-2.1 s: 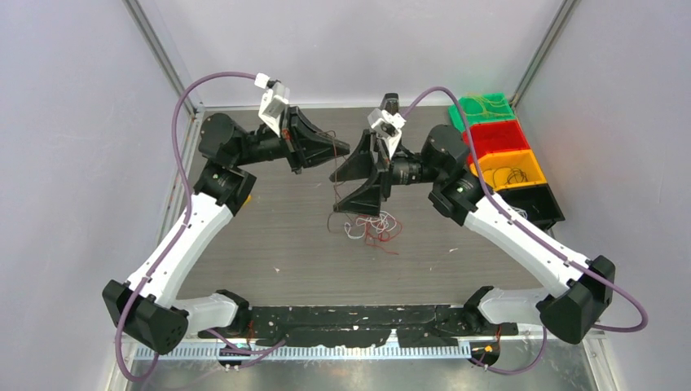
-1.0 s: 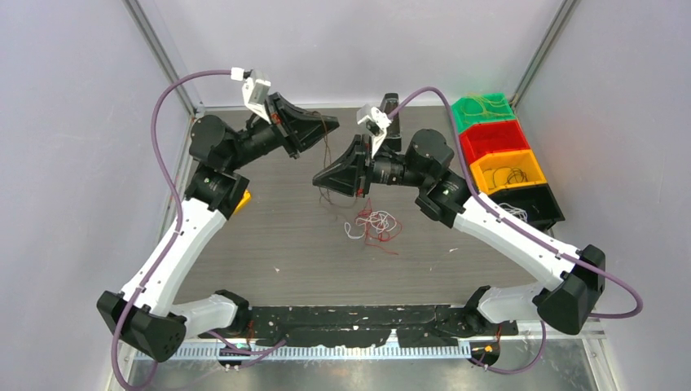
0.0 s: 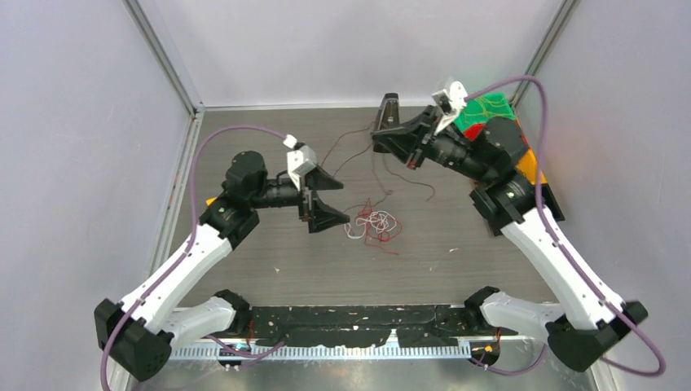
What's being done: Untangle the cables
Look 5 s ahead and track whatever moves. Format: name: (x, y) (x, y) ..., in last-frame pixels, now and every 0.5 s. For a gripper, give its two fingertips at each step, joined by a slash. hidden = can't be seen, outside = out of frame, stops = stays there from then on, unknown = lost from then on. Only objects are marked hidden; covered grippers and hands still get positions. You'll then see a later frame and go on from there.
thin brown cable: (376, 164) (458, 174) (496, 169) (511, 168) (514, 170) (504, 174) (502, 176) (496, 182) (485, 193) (481, 196) (488, 185)
robot's left gripper: (344, 187)/(350, 217) (328, 187)/(337, 217) (334, 187)/(342, 215) stops
robot's right gripper: (375, 133)/(375, 132) (471, 152)/(472, 151) (487, 142)/(488, 142) (506, 148)/(506, 147) (520, 153)/(520, 152) (494, 166)/(494, 165) (491, 179)/(492, 172) (498, 172)/(501, 155) (477, 198)/(475, 182) (466, 213)/(462, 202) (475, 205)/(475, 204)

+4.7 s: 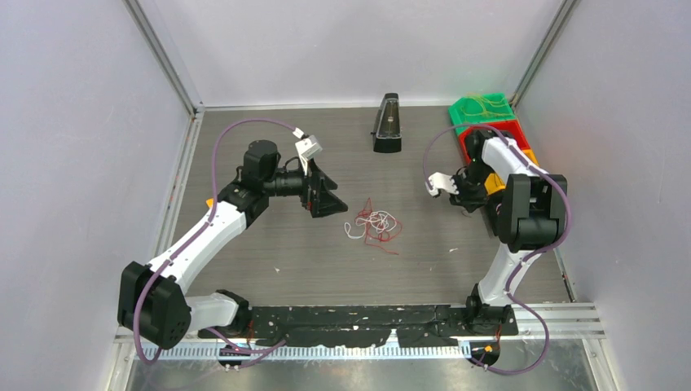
thin brown cable: (480, 197) (493, 179) (494, 179) (496, 179) (472, 194) (470, 195) (470, 195) (481, 186) (500, 171) (505, 172) (509, 173)
robot's left gripper: (338, 187)/(348, 206) (338, 188)/(348, 207) (336, 190)/(347, 208) (333, 189)/(346, 206) (346, 202)/(360, 210) (356, 201)/(369, 207) stops
robot's right gripper: (469, 212)/(466, 203) (484, 183)/(483, 183) (505, 181)/(505, 180) (496, 181)/(495, 164) (429, 196)/(432, 178) (456, 198)/(463, 184) (446, 202)/(454, 190) (448, 197)/(448, 196) (512, 149)/(512, 149) (517, 173)/(517, 173) (510, 179)/(514, 166)

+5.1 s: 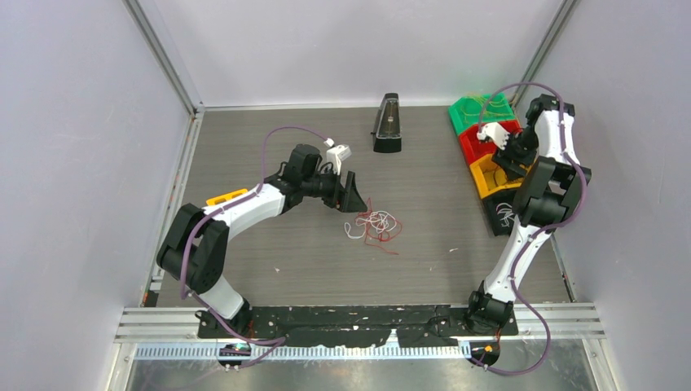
red cable: (379, 228) (379, 228) (379, 228) (379, 228) (379, 230) (396, 227) (392, 228) (385, 228) stops
white cable: (373, 225) (373, 225) (373, 225) (372, 225) (370, 225) (393, 218) (386, 218) (376, 221) (374, 224) stops
robot's left gripper: (354, 201)/(367, 208) (353, 201)/(366, 207) (358, 206)/(369, 213) (370, 217)/(376, 224) (367, 224)/(368, 225) (288, 144)/(289, 144) (315, 161)/(326, 176) (358, 200)/(367, 209) (363, 212)/(371, 221) (361, 224)/(361, 225) (358, 225)/(358, 226)
robot's right gripper: (510, 180)/(515, 165) (510, 176)/(517, 155) (437, 188)/(445, 172) (397, 226)/(409, 223) (392, 226)/(393, 226) (422, 220)/(422, 220) (418, 216)/(419, 216) (401, 213)/(401, 212) (397, 215)/(398, 214) (402, 220)/(407, 213) (403, 222)/(404, 221)

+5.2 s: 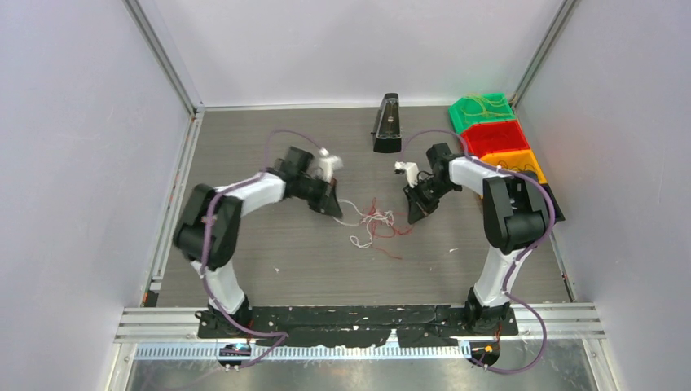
red cable: (384, 227) (412, 221) (408, 211) (410, 182) (409, 175) (404, 185) (399, 196) (418, 188) (458, 162) (497, 137) (496, 138)
white cable: (367, 223) (221, 79) (269, 143) (312, 210) (311, 238) stops
robot's left gripper: (342, 214)/(342, 214) (232, 84)/(233, 84) (257, 102)/(257, 102) (306, 197)/(308, 199) (319, 182)/(330, 199) stops
robot's right gripper: (411, 221)/(411, 221) (441, 222)/(441, 222) (437, 193)/(437, 193) (432, 152)/(433, 152) (427, 148)/(428, 148) (394, 200)/(401, 191) (402, 216)/(411, 194) (409, 213)/(412, 201) (444, 148)/(445, 147) (500, 125)/(501, 124) (499, 139)/(499, 138)

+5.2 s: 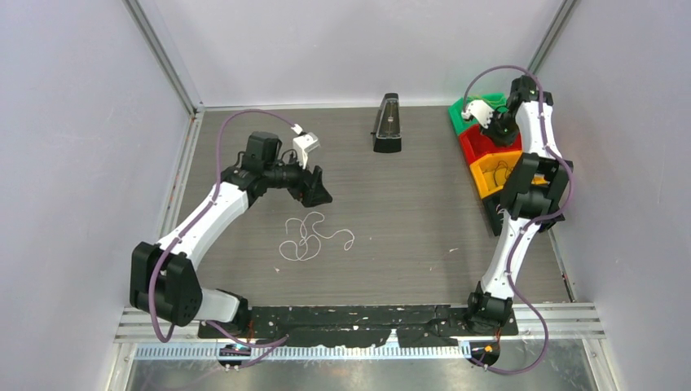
white cable: (311, 238) (311, 238) (311, 238) (311, 238) (311, 238) (310, 239) (310, 241) (330, 211) (366, 184) (431, 170) (467, 183)
robot's left gripper: (320, 185)/(332, 198) (316, 186)/(330, 200) (286, 202)/(304, 208) (284, 233)/(301, 231) (276, 214)/(289, 209) (296, 232)/(297, 231) (300, 229)/(300, 229) (289, 200)/(289, 199) (308, 193)/(318, 195) (309, 181)/(320, 186) (317, 173)/(329, 180)
robot's right gripper: (495, 146)/(496, 143) (491, 143)/(502, 123) (450, 146)/(467, 127) (359, 223)/(369, 203) (314, 244)/(321, 222) (300, 250)/(310, 230) (303, 237)/(303, 236) (334, 207)/(334, 207) (358, 179)/(359, 178) (434, 154)/(434, 153) (505, 131)/(505, 131)

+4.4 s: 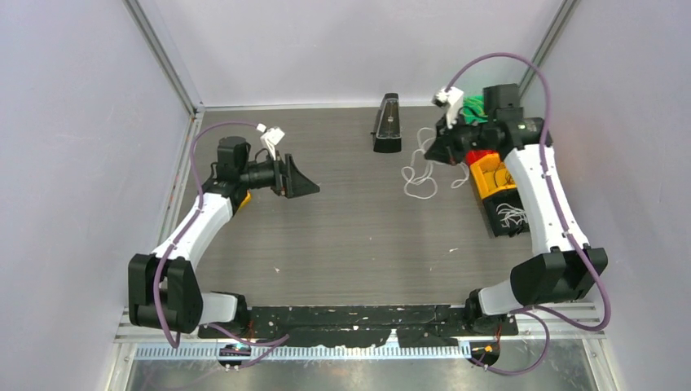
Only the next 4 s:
white cable: (428, 168) (463, 182) (499, 196) (519, 208) (513, 213) stops
robot's left gripper: (308, 183)/(319, 187) (317, 173)/(329, 180) (316, 177)/(329, 184) (310, 177)/(327, 183) (309, 179)/(326, 184) (308, 183)/(325, 188) (307, 180)/(325, 186) (306, 181)/(324, 188) (295, 174)/(317, 181)
robot's right gripper: (425, 156)/(426, 155) (500, 131)/(501, 130) (536, 161)/(537, 160) (523, 192)/(523, 191) (515, 208)/(515, 208) (514, 210)/(514, 210) (514, 217)/(515, 206) (520, 210)/(524, 188) (511, 139)/(535, 116)

